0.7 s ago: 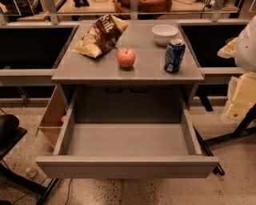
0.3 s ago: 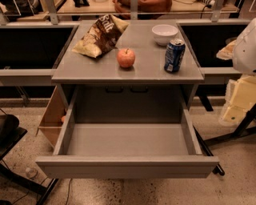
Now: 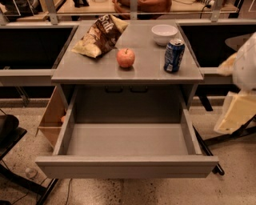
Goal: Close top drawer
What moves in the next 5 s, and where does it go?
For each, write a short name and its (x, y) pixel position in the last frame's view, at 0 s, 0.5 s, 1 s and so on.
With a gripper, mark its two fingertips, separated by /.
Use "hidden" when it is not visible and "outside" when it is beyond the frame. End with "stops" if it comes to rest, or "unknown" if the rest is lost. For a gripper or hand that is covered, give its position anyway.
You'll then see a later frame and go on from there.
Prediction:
grey top drawer: (127, 133) (127, 133) (127, 133) (127, 133) (127, 133) (127, 132) (127, 127) (127, 123) (127, 122) (128, 115) (128, 111)
robot gripper with yellow fingers: (218, 71)/(217, 131) (209, 120)/(207, 145) (201, 163)/(201, 169) (194, 174)/(193, 180) (186, 184)/(186, 191) (181, 177)/(181, 183) (180, 168)/(179, 174) (178, 159)/(177, 165) (176, 157)/(176, 163) (174, 148)/(174, 154) (173, 141)/(173, 146)

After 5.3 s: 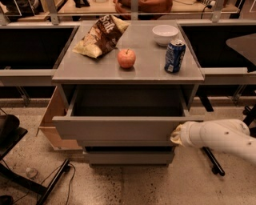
grey top drawer: (128, 109) (128, 106) (128, 104) (127, 101) (127, 100) (127, 99) stops
robot gripper with yellow fingers: (172, 135)/(171, 139) (170, 131)/(169, 136) (168, 130)/(167, 134) (168, 126)/(167, 131) (168, 124)/(167, 128) (168, 123)/(167, 127) (168, 123)/(167, 127) (168, 118)/(168, 140) (169, 117)/(169, 145) (168, 116)/(167, 138) (174, 127)/(173, 142)

